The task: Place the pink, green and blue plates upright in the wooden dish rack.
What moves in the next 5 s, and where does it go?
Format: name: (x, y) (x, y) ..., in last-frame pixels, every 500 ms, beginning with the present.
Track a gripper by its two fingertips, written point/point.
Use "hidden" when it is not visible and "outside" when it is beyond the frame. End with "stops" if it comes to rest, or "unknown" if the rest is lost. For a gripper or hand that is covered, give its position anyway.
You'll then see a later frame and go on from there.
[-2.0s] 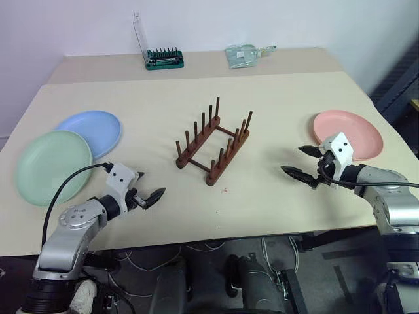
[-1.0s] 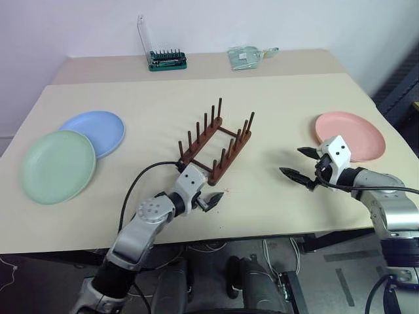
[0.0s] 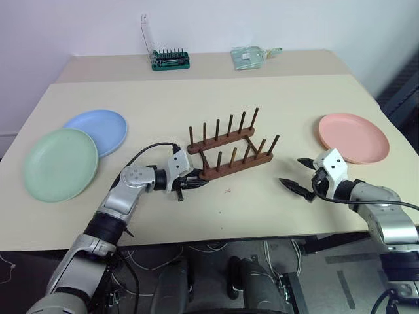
wooden dish rack: (231, 149) (228, 149) (227, 145) (222, 132) stops
pink plate: (349, 135) (349, 135) (347, 135) (340, 134) (338, 132) (348, 126) (288, 46) (271, 75) (260, 99) (252, 102) (258, 103)
green plate: (59, 167) (59, 167) (56, 168) (50, 173) stops
blue plate: (92, 136) (92, 136) (89, 137) (83, 139) stops
left gripper: (209, 181)/(204, 172) (205, 191)/(198, 175) (205, 185)/(202, 182) (196, 158)/(193, 156) (163, 166)/(160, 164) (194, 169)/(192, 165) (198, 174)/(196, 170) (198, 174)/(196, 170) (193, 168)/(189, 164) (173, 143)/(156, 133) (24, 158)/(27, 177)
right gripper: (278, 178)/(297, 160) (273, 180)/(284, 167) (262, 166)/(264, 164) (257, 152)/(259, 149) (321, 147)/(325, 140) (329, 142)/(332, 136) (283, 59)/(290, 56) (272, 67)/(277, 65) (258, 71)/(265, 64) (230, 87)/(247, 48) (186, 156)/(191, 121)

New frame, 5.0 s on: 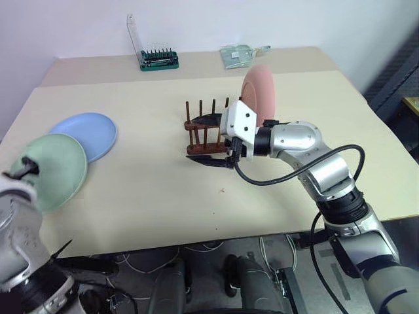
green plate: (50, 173) (53, 168) (72, 148) (148, 99) (179, 86) (182, 85) (196, 76) (216, 83) (226, 93) (226, 101) (227, 102)
left gripper: (24, 158)/(27, 177) (35, 196)/(37, 201) (42, 173)/(44, 176) (109, 105)/(111, 110) (138, 85)/(140, 91) (117, 45)/(119, 82) (102, 67)/(102, 95) (151, 136)/(139, 137) (181, 179)/(162, 164) (178, 172)/(156, 159) (125, 154)/(112, 155)
right gripper: (186, 156)/(191, 121) (183, 160)/(187, 126) (186, 162)/(190, 127) (185, 141)/(186, 106) (189, 127)/(188, 116) (190, 123)/(189, 119) (199, 107)/(198, 102) (213, 95)/(215, 93) (219, 88)/(222, 87) (213, 81)/(223, 70) (198, 82)/(214, 54)

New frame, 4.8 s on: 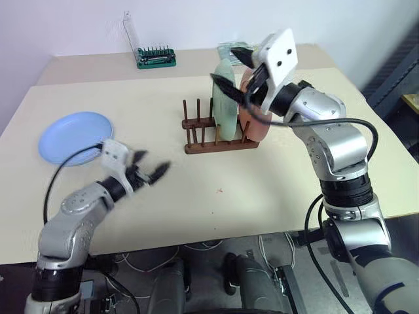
blue plate: (78, 137) (78, 137) (86, 131) (112, 102) (150, 58) (155, 62) (150, 55) (159, 58) (179, 71) (185, 71) (192, 72)
left gripper: (170, 162)/(147, 151) (57, 142)/(59, 160) (64, 149)/(65, 157) (83, 121)/(84, 126) (109, 71)/(110, 77) (115, 67)/(118, 83) (52, 68)/(55, 93) (68, 110)/(61, 123) (156, 169)/(136, 160) (166, 173)/(147, 164) (168, 173)/(149, 164)
right gripper: (210, 74)/(230, 49) (179, 95)/(191, 61) (180, 110)/(190, 79) (176, 121)/(180, 88) (167, 128)/(164, 91) (170, 118)/(166, 102) (161, 110)/(158, 103) (161, 89)/(162, 84) (172, 67)/(175, 65) (178, 61)/(183, 60) (185, 60)/(189, 58)

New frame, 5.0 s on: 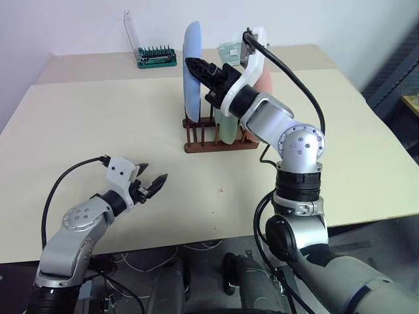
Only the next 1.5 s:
blue plate: (192, 72) (193, 84) (194, 95) (194, 105)
right gripper: (185, 60)/(189, 58) (222, 92)/(231, 84) (258, 124)/(272, 110) (287, 149)/(306, 132)

